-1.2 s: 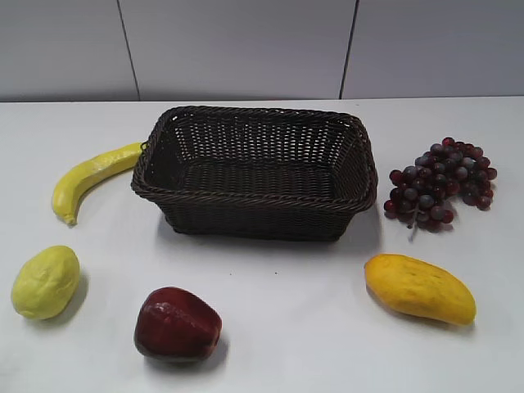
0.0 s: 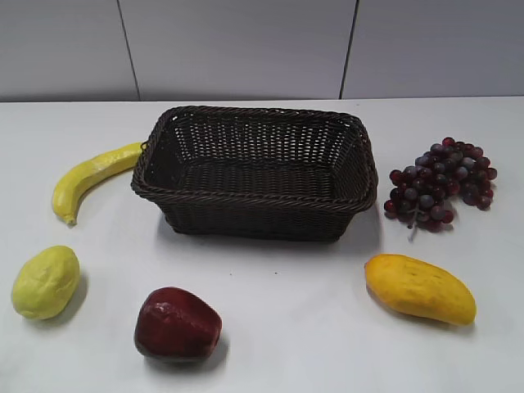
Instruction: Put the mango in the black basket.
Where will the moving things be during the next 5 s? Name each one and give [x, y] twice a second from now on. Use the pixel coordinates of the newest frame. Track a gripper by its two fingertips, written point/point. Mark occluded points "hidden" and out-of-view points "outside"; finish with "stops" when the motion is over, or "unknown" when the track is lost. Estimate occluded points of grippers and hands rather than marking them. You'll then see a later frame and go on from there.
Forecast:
orange-yellow mango: [420, 289] [420, 289] [421, 290] [422, 290] [429, 289] [422, 267] [359, 150] [316, 103] [298, 144] [284, 178] [284, 178]
black robot gripper: outside outside outside [397, 288]/[438, 280] [395, 304]/[433, 282] [386, 279]/[425, 258] [324, 149]/[361, 133] [285, 74]/[318, 61] [276, 71]/[298, 57] [288, 70]/[308, 55] [381, 83]/[430, 62]

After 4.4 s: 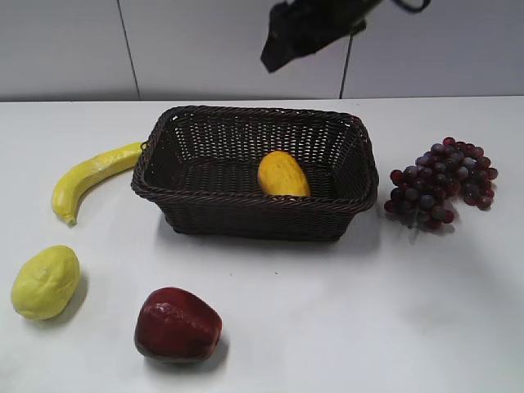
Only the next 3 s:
black robot gripper: [269, 68]/[283, 54] [362, 80]/[406, 61] [418, 88]/[479, 65] outside outside outside outside

